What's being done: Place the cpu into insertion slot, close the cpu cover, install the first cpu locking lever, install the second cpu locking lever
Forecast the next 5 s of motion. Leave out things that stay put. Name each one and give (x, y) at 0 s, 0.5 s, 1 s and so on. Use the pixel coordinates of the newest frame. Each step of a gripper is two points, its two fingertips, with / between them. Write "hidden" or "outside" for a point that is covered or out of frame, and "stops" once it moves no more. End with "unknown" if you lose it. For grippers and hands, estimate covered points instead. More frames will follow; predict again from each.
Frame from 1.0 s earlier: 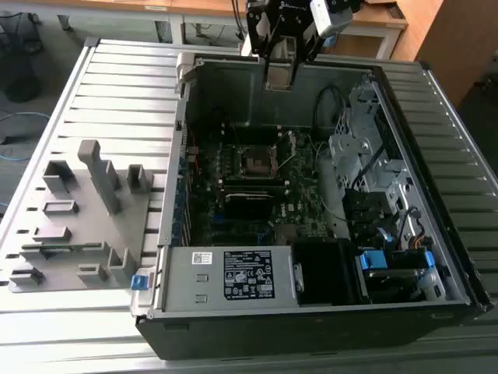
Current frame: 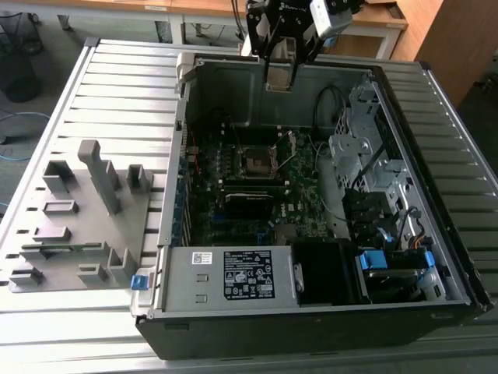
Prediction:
square silver CPU: (279, 79) (279, 80) (279, 81) (279, 83) (278, 85) (278, 86) (278, 86) stops
black robot gripper: (265, 83)/(292, 85) (265, 83)/(292, 85) (265, 83)/(292, 86) (265, 86)/(291, 88) (265, 87)/(291, 91) (265, 88)/(291, 91) (264, 89)/(291, 92) stops

